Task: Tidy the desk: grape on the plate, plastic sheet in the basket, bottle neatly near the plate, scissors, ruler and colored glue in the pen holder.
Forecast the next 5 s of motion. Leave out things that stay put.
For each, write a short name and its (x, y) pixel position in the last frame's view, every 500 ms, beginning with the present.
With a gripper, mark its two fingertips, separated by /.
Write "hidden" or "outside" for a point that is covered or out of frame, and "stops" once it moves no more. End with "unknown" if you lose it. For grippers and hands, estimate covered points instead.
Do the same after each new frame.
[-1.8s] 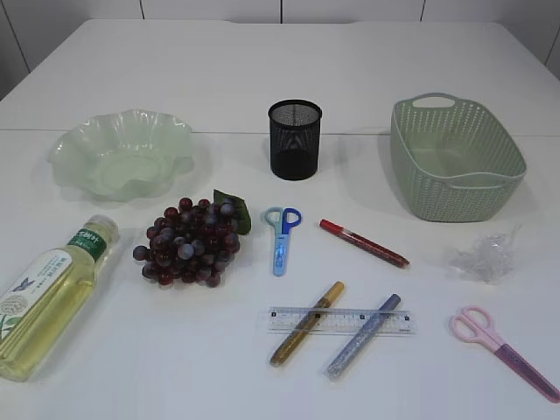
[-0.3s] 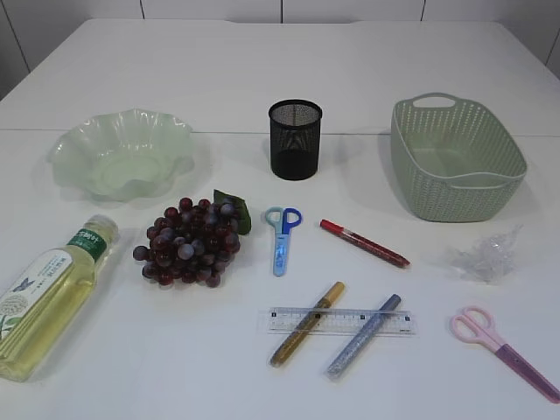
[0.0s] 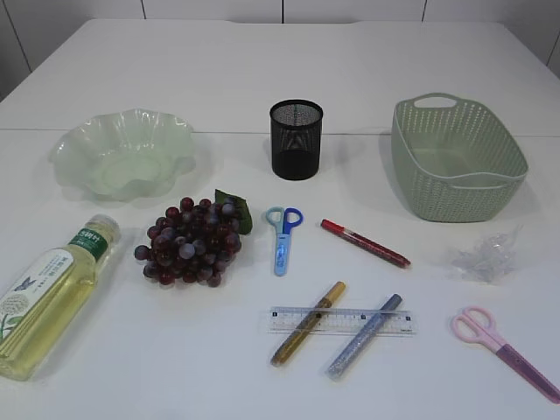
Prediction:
bunch of purple grapes: (193, 240) (193, 240) (193, 240) (193, 240) (193, 240) (193, 240) (193, 240) (193, 240) (192, 242) (188, 216) (180, 147)
robot's left gripper: outside outside outside (128, 105)/(155, 106) (186, 186)/(211, 194) (189, 217)/(226, 235) (204, 245)/(241, 260) (213, 253)/(245, 267) (223, 260)/(231, 263) (220, 227)/(226, 229) (209, 115)/(215, 116)

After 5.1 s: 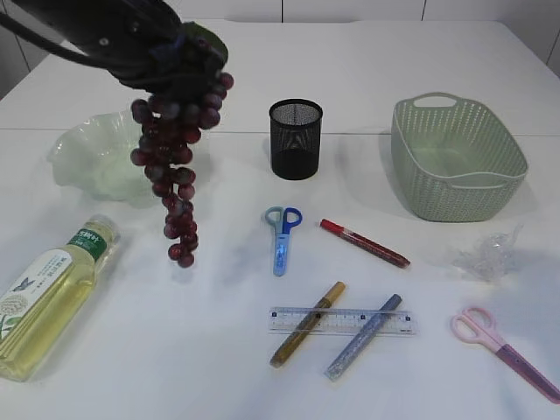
bunch of purple grapes: (177, 133) (132, 94) (87, 54) (118, 106) (142, 156) stops
robot's left gripper: (200, 95)/(206, 97) outside (107, 0)/(113, 1) (127, 74)/(142, 78) (106, 85)/(143, 93) (25, 84)/(64, 93) outside/(30, 176) outside outside stops
robot's right gripper: outside outside outside outside outside outside outside (507, 230)/outside (485, 241)/(537, 239) (474, 255)/(523, 252) (472, 252)/(514, 249)

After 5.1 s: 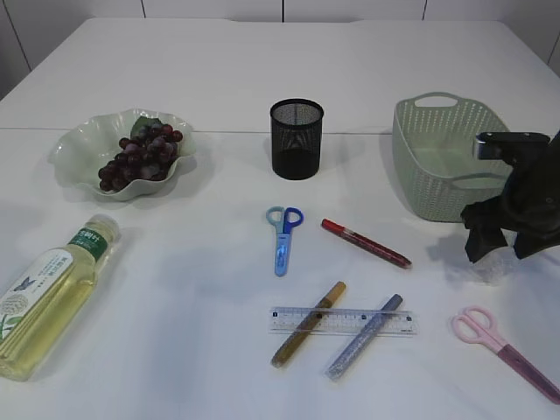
crumpled clear plastic sheet: (487, 257) (491, 269) (499, 248) (479, 151) (462, 87) (456, 124) (450, 161) (448, 172) stops
robot's left gripper: outside outside outside outside outside outside outside outside outside/(34, 289) (4, 277)/(52, 294) (20, 301)/(65, 317)
robot's right gripper: (472, 257)/(514, 255) (480, 264)/(499, 264) (490, 240)/(497, 240) (486, 116)/(493, 117) (459, 87)/(468, 88) (442, 100)/(476, 105) (474, 108)/(513, 114) (546, 166)/outside outside outside outside

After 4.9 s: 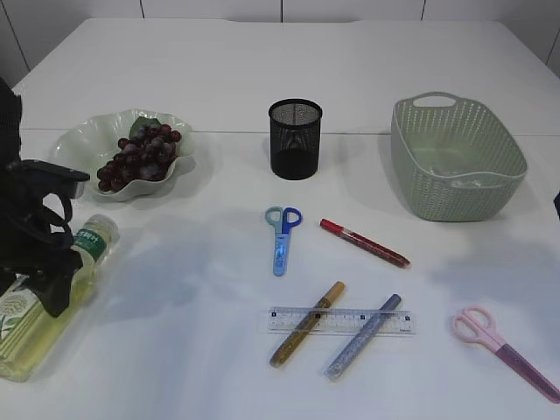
bottle of yellow tea: (51, 299) (53, 298) (56, 297) (54, 289) (40, 260) (59, 199) (96, 157) (119, 181) (129, 210) (122, 209) (115, 209)
robot's left gripper: (18, 297)/(64, 313) (24, 314)/(67, 330) (35, 317)/(67, 327) (47, 312)/(80, 319) (24, 297)/(60, 303) (66, 223)/(102, 231) (108, 185)/(142, 197) (132, 216)/(162, 227) (124, 224)/(154, 232) (112, 221)/(151, 231) (110, 201)/(153, 212)

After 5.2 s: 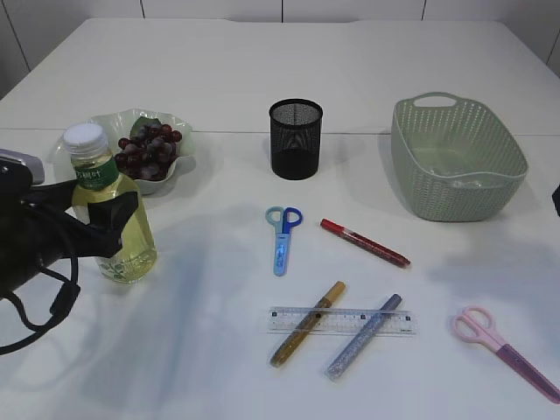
pink scissors: (502, 351) (502, 351) (502, 351) (502, 351) (502, 351) (500, 352) (497, 355) (493, 357) (489, 347) (473, 305) (405, 186)
robot's left gripper: (98, 193)/(144, 203) (57, 144)/(104, 153) outside/(16, 228) outside outside outside stops
robot's right gripper: outside outside outside (531, 282)/outside (504, 336)/(539, 313) (487, 366)/(518, 343) (481, 375)/(512, 352) (485, 372)/(505, 356) (487, 368)/(499, 359) (473, 321)/(487, 314) (389, 178)/(403, 175)

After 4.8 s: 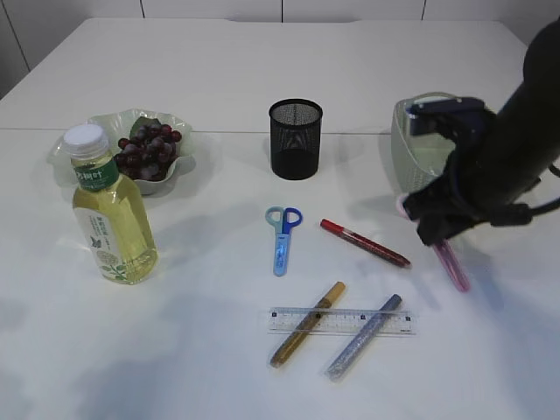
pink scissors: (435, 238) (362, 111) (322, 82) (307, 76) (298, 85) (297, 112) (297, 138) (297, 140) (297, 140) hidden hidden
robot's right gripper: (429, 247)/(443, 243) (356, 107)/(369, 106) (313, 80)/(325, 81) (291, 60)/(301, 61) (289, 67)/(305, 66) (288, 69)/(307, 69) (309, 78)/(335, 82) (279, 125)/(310, 127) (242, 159)/(271, 161) (251, 204)/(279, 205) (263, 225)/(290, 224)

